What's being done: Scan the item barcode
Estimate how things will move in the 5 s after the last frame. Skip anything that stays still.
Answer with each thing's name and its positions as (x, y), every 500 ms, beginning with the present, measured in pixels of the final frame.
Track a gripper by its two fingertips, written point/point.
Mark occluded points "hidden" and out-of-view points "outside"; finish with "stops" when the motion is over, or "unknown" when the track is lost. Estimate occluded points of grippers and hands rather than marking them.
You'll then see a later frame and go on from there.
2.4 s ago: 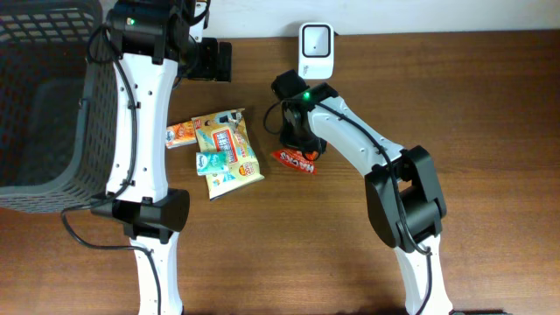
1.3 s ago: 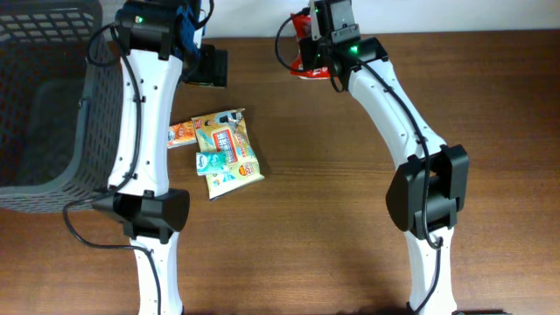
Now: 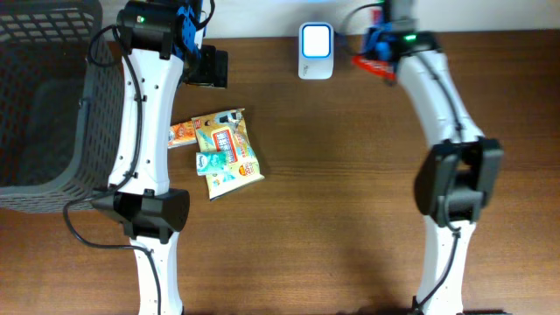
red snack packet: (377, 48) (504, 109) (541, 144) (536, 149) stops
teal tissue pack: (212, 163) (212, 163) (212, 163) (212, 163) (212, 163) (212, 163) (212, 163) (212, 163) (255, 160) (272, 153) (272, 153)
robot's left gripper: (169, 77)/(217, 79) (169, 77)/(217, 79) (170, 77)/(218, 79) (170, 77)/(218, 79) (188, 84)/(234, 83) (187, 121)/(231, 120) (189, 159)/(231, 157) (210, 171)/(234, 169) (245, 164)/(269, 163) (270, 142)/(297, 145) (263, 128)/(291, 129)
robot's right gripper: (388, 44)/(388, 44) (541, 108)/(542, 109) (548, 126)/outside (550, 86)/outside (374, 73)/(415, 89) (316, 108)/(356, 114) (297, 117)/(337, 120) (297, 117)/(337, 120) (297, 117)/(337, 120) (325, 94)/(362, 105) (381, 101)/(415, 118)

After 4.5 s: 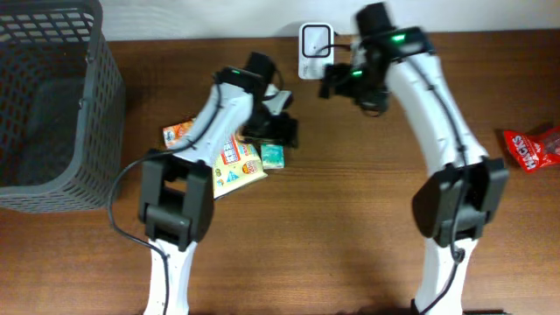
teal tissue pack: (272, 153) (272, 153) (272, 152) (284, 151) (302, 151) (302, 150) (302, 150) (303, 151) (308, 149) (326, 148) (347, 151)
robot's left gripper: (270, 142)/(297, 145) (263, 128)/(291, 129) (265, 152)/(265, 152) (265, 149)/(265, 149) (299, 156)/(299, 156) (209, 128)/(247, 121) (204, 144)/(243, 139) stops
robot's right gripper: (325, 94)/(362, 105) (381, 101)/(415, 118) (356, 124)/(388, 136) (356, 125)/(388, 137) (356, 133)/(390, 146) (304, 137)/(334, 146) (289, 159)/(315, 177) (296, 148)/(320, 171) (305, 152)/(317, 164) (342, 140)/(343, 140) (348, 140)/(376, 141)

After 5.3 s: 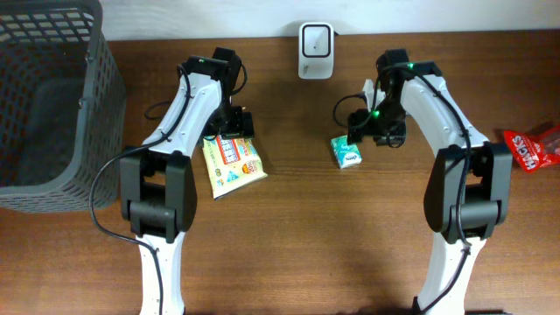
teal tissue pack: (346, 151) (343, 152) (327, 149) (311, 135) (313, 118) (313, 103) (313, 92) (313, 95) (312, 100) (328, 78) (343, 56)
robot's left gripper: (205, 145)/(244, 140) (205, 148)/(245, 143) (237, 150)/(262, 147) (234, 151)/(273, 148) (234, 151)/(273, 148) (234, 144)/(273, 141) (205, 136)/(242, 127) stops
robot's right gripper: (349, 143)/(376, 144) (349, 152)/(360, 152) (340, 154)/(340, 154) (322, 131)/(322, 131) (322, 125)/(322, 125) (322, 117)/(322, 117) (324, 95)/(324, 95) (323, 99)/(323, 99) (324, 106)/(324, 106) (354, 118)/(354, 119) (346, 60)/(346, 60)

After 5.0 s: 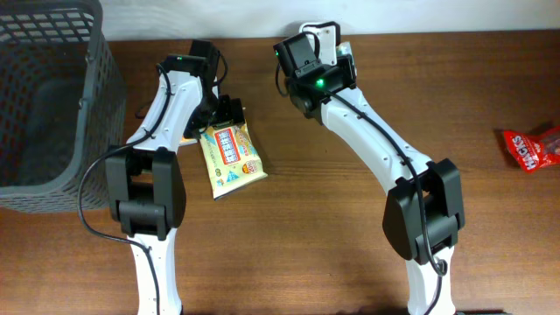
teal tissue pack: (343, 56) (322, 40) (321, 32) (354, 37) hidden (489, 141) stops
large yellow printed packet: (230, 153) (230, 153) (230, 153) (230, 153) (230, 153) (230, 153) (230, 153) (230, 153) (230, 153) (277, 153) (285, 155)
robot's left gripper: (202, 136)/(239, 126) (202, 136)/(239, 126) (202, 136)/(239, 126) (202, 136)/(239, 126) (202, 136)/(239, 126) (202, 136)/(239, 126) (202, 136)/(239, 126) (202, 142)/(239, 131) (208, 163)/(245, 155) (258, 163)/(266, 162) (240, 154)/(275, 150)
robot's right gripper: (346, 60)/(346, 60) (320, 32)/(320, 32) (325, 35)/(325, 35) (397, 51)/(397, 51) (504, 119)/(507, 119) (500, 122)/(509, 126) (396, 64)/(434, 83) (312, 110)/(351, 116) (310, 112)/(349, 117) (317, 111)/(357, 115) (320, 115)/(362, 119)

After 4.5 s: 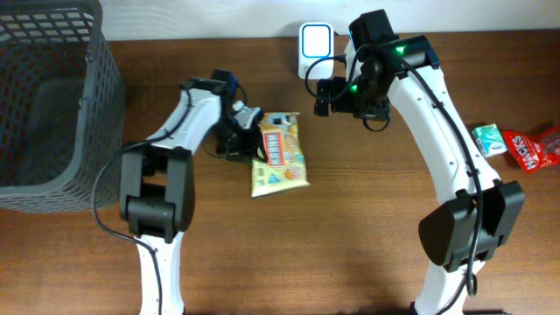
large yellow printed packet: (277, 153) (285, 155) (293, 157) (297, 158) (246, 139) (225, 128) (252, 131) (220, 107) (293, 153) (300, 160) (300, 160)
robot's left gripper: (258, 163)/(266, 162) (240, 154)/(275, 150) (270, 158)/(295, 154) (283, 159)/(283, 159) (206, 115)/(206, 115) (227, 143)/(227, 143) (252, 138)/(252, 138) (218, 111)/(218, 111) (275, 146)/(283, 150) (225, 100)/(269, 99) (246, 171)/(277, 167)
robot's right gripper: (317, 111)/(357, 115) (320, 115)/(362, 119) (320, 112)/(361, 115) (321, 124)/(362, 126) (361, 130)/(402, 139) (391, 132)/(432, 146) (388, 134)/(429, 148) (387, 134)/(428, 147) (388, 138)/(429, 150) (381, 139)/(421, 149) (345, 144)/(381, 152)

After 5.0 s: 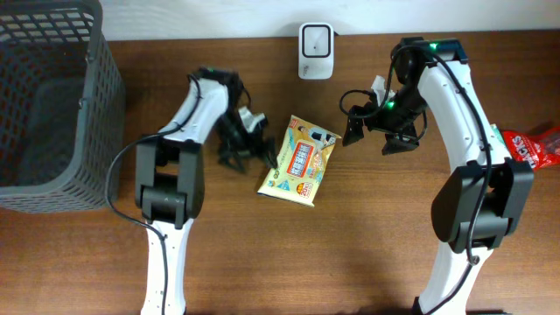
large yellow printed packet: (300, 160) (259, 142) (218, 123) (178, 105) (184, 111) (189, 116) (186, 116) (185, 116) (200, 114) (268, 110) (338, 115)
robot's left gripper: (246, 171)/(277, 167) (291, 188)/(295, 186) (256, 151)/(256, 151) (198, 115)/(204, 116) (195, 117)/(237, 120) (118, 83)/(169, 65) (49, 98)/(99, 67) (51, 98)/(100, 67) (51, 98)/(100, 67) (51, 98)/(101, 67) (56, 97)/(105, 66)
robot's right gripper: (345, 144)/(381, 152) (344, 143)/(380, 151) (344, 141)/(379, 149) (343, 141)/(379, 149) (353, 140)/(388, 150) (279, 124)/(310, 126) (213, 131)/(242, 130) (201, 133)/(230, 133) (212, 142)/(213, 142) (300, 113)/(300, 113) (353, 141)/(353, 141)

